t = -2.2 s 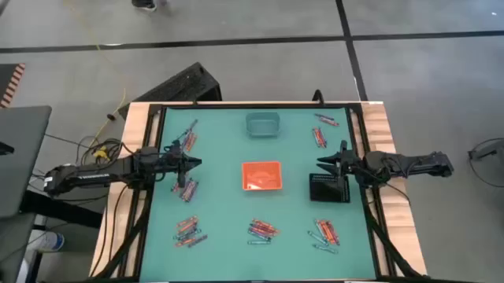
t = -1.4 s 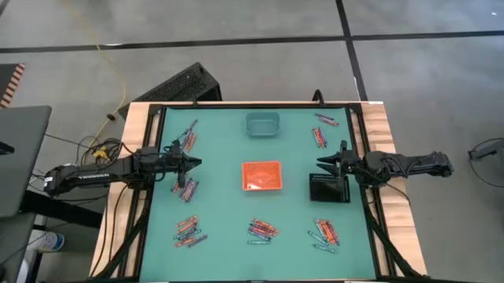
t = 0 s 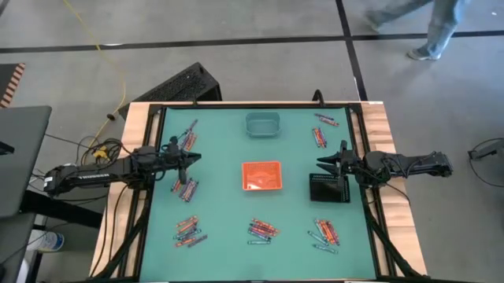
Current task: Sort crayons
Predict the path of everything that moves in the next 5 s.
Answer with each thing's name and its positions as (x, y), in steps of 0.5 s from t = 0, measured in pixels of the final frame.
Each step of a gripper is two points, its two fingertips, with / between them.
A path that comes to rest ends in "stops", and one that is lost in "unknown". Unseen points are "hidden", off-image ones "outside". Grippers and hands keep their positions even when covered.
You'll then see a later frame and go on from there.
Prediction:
robot's right gripper: (317, 164)/(317, 159) (317, 162)/(318, 158) (328, 148)/(329, 142) (299, 178)/(298, 173) (278, 218)/(278, 212) (253, 217)/(253, 212) (252, 220)/(252, 215) (253, 219)/(254, 212) (253, 219)/(255, 211) (256, 223)/(257, 216) (254, 219)/(256, 212)

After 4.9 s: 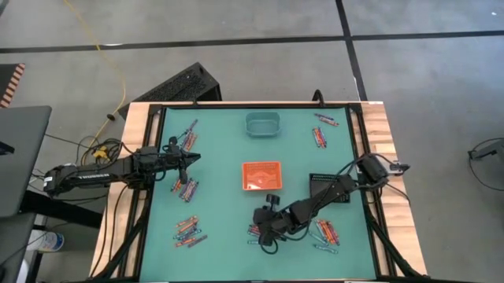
robot's right gripper: (256, 219)/(257, 212) (254, 217)/(255, 213) (249, 213)/(249, 213) (246, 194)/(246, 194) (248, 174)/(248, 173) (256, 179)/(257, 174) (291, 225)/(293, 219) (316, 249)/(319, 243) (316, 255)/(317, 249) (317, 254)/(318, 248) (322, 259)/(323, 252)

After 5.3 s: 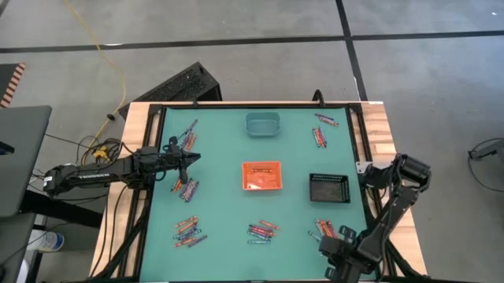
teal crayon: hidden hidden (325, 249) hidden hidden hidden hidden hidden hidden hidden (268, 127)
robot's right gripper: (330, 258)/(332, 251) (333, 256)/(335, 250) (334, 251)/(334, 251) (318, 246)/(318, 246) (273, 181)/(273, 180) (265, 128)/(265, 128) (270, 118)/(270, 117) (270, 119)/(270, 116) (249, 141)/(249, 138) (207, 219)/(206, 215) (192, 241)/(190, 238)

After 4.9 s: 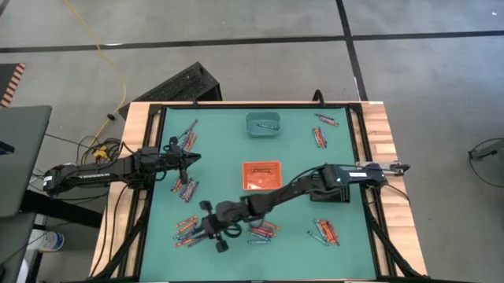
purple crayon: (198, 241) (198, 241) (198, 241) (198, 241) (198, 241) (198, 241) (197, 237) (206, 232) (214, 227) (230, 219) (272, 200)
robot's right gripper: (193, 239)/(192, 235) (192, 238)/(187, 228) (199, 242)/(196, 231) (198, 250)/(196, 240) (198, 248)/(197, 239) (202, 242)/(201, 236) (204, 239)/(204, 237) (205, 237)/(205, 237) (212, 233)/(212, 233) (235, 216)/(235, 216) (266, 189)/(266, 188)

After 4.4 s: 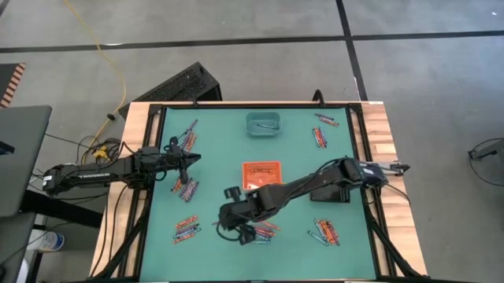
purple crayon: (221, 222) (263, 204) (305, 186) (323, 179) (323, 180) hidden hidden (330, 187) hidden hidden hidden
robot's right gripper: (228, 220)/(228, 220) (261, 194)/(261, 194) (313, 173)/(313, 173) (330, 184)/(330, 183) (331, 183)/(331, 183) (330, 183)/(333, 178) (296, 189)/(299, 184) (241, 205)/(241, 198) (206, 230)/(205, 223) (189, 241)/(188, 234) (192, 235)/(191, 228)

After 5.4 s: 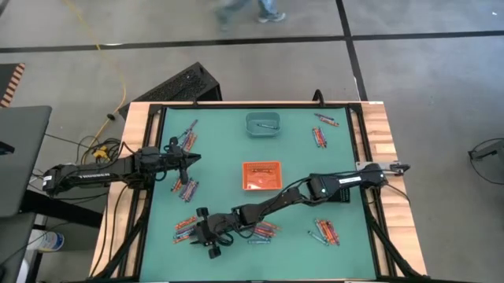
orange crayon: (184, 237) (184, 237) (185, 240) (189, 237) (204, 229) (245, 197) (263, 172) (264, 175) (266, 177) stops
robot's right gripper: (190, 242)/(188, 236) (190, 240)/(189, 234) (192, 238)/(191, 232) (192, 235)/(192, 234) (213, 231)/(213, 231) (256, 193)/(256, 193) (270, 172)/(270, 172) (270, 174)/(270, 171) (271, 174)/(270, 170) (285, 139)/(286, 135) (316, 124)/(319, 122)

